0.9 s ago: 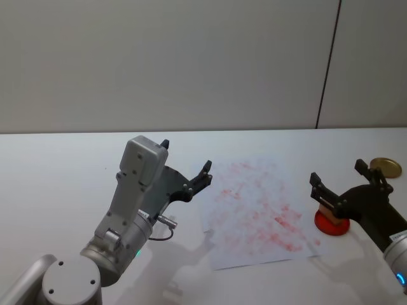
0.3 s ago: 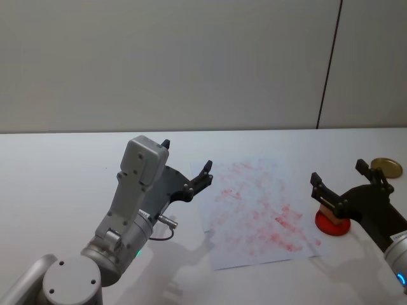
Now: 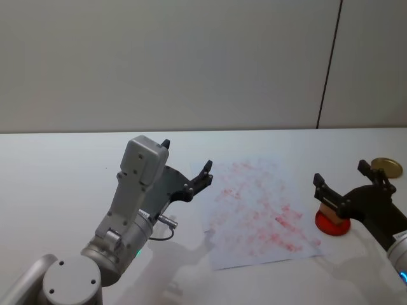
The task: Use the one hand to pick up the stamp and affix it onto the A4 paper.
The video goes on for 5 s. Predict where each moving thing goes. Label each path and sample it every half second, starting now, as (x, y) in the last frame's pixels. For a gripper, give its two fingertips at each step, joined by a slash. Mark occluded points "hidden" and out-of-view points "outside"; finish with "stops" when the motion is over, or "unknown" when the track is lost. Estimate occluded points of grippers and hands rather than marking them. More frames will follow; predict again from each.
wooden block stamp: (333, 210) (333, 210) (333, 210) (333, 210) (332, 210) (326, 205) (307, 196) (287, 205) (278, 219) (274, 226) (277, 224)
robot's right gripper: (310, 185)/(350, 172) (317, 197)/(353, 184) (317, 212)/(350, 198) (317, 218)/(343, 208) (325, 217)/(335, 213) (325, 212)/(333, 209) (305, 202)/(312, 198) (283, 213)/(289, 209) (273, 227)/(279, 223) (272, 235)/(278, 230) (273, 236)/(279, 231)

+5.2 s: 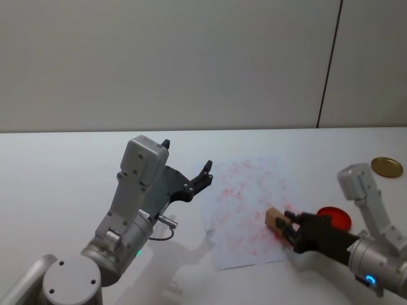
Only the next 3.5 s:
wooden block stamp: (278, 221) (299, 206) (319, 190) (328, 201) (335, 208) (335, 209) stops
robot's right gripper: (276, 228)/(282, 223) (296, 197)/(302, 193) (317, 198)/(324, 194) (326, 209)/(332, 205) (330, 215)/(337, 211) (328, 220)/(337, 215) (321, 220)/(345, 207) (316, 201)/(347, 183)

